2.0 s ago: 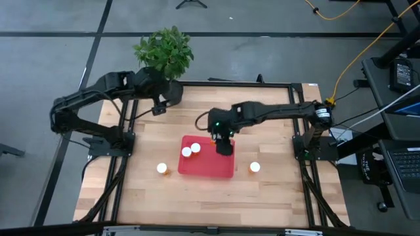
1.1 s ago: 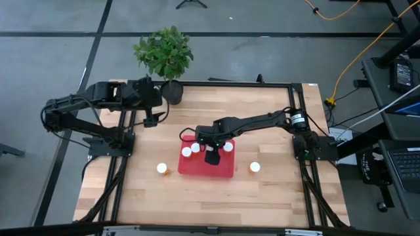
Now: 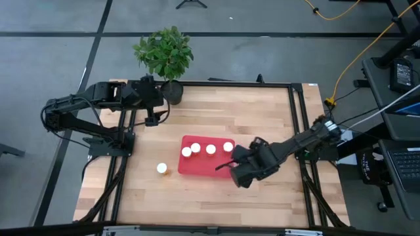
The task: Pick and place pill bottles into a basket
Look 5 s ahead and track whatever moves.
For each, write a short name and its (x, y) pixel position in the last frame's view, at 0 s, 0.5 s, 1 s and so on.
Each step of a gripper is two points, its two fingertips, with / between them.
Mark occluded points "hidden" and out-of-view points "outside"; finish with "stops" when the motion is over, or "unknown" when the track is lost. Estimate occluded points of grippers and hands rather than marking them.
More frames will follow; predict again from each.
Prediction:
robot's left gripper: (166, 91)/(168, 110) (168, 94)/(169, 113) (167, 95)/(169, 113) (167, 95)/(169, 113) (167, 93)/(168, 112) (167, 93)/(168, 111) (167, 93)/(168, 111) (167, 93)/(168, 112) (167, 93)/(168, 112) (167, 97)/(168, 115) (162, 115)/(162, 132)
robot's right gripper: (241, 168)/(249, 152) (250, 174)/(261, 162) (249, 173)/(260, 162) (250, 172)/(259, 162) (251, 172)/(257, 165) (241, 169)/(246, 162) (227, 160)/(231, 152) (222, 164)/(225, 156) (221, 168)/(226, 157) (218, 154)/(223, 140) (236, 115)/(245, 99)

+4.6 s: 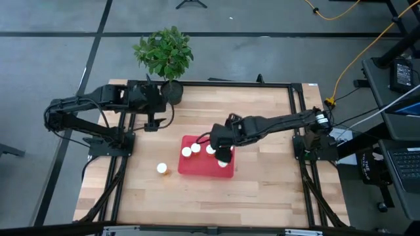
orange pill bottle with white cap: (163, 169) (163, 169) (163, 169) (163, 169) (163, 169) hidden hidden hidden hidden hidden (180, 150)
robot's left gripper: (166, 100)/(166, 118) (161, 118)/(161, 135) (158, 123)/(162, 140) (159, 125)/(163, 141) (162, 133)/(164, 150) (163, 153)/(159, 170) (165, 158)/(163, 175) (165, 159)/(164, 175) (165, 162)/(164, 171) (164, 152)/(164, 161) (182, 139)/(181, 149)
robot's right gripper: (219, 147)/(224, 132) (245, 109)/(254, 94) (262, 113)/(267, 99) (261, 125)/(263, 114) (256, 135)/(259, 123) (257, 135)/(260, 121) stops

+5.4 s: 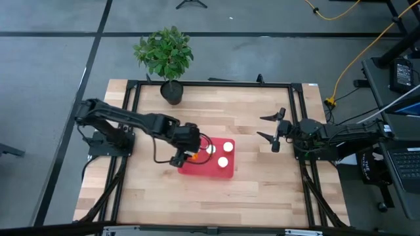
orange pill bottle with white cap: (192, 154) (203, 162) (202, 163) (200, 159) stops
robot's left gripper: (195, 146)/(191, 156) (205, 156)/(202, 164) (205, 158)/(201, 167) (202, 148)/(197, 161) (204, 121)/(200, 137) (160, 80)/(168, 96) (131, 68)/(140, 81) (120, 97)/(122, 111) (135, 119)/(130, 134) (165, 130)/(161, 143) (168, 127)/(166, 140)

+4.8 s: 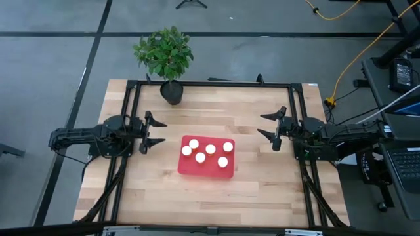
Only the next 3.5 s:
robot's right gripper: (257, 130)/(260, 116) (257, 130)/(260, 117) (264, 138)/(263, 125) (265, 146)/(262, 133) (260, 148)/(258, 135) (267, 148)/(263, 133) (266, 147)/(263, 132) (264, 145)/(262, 131)

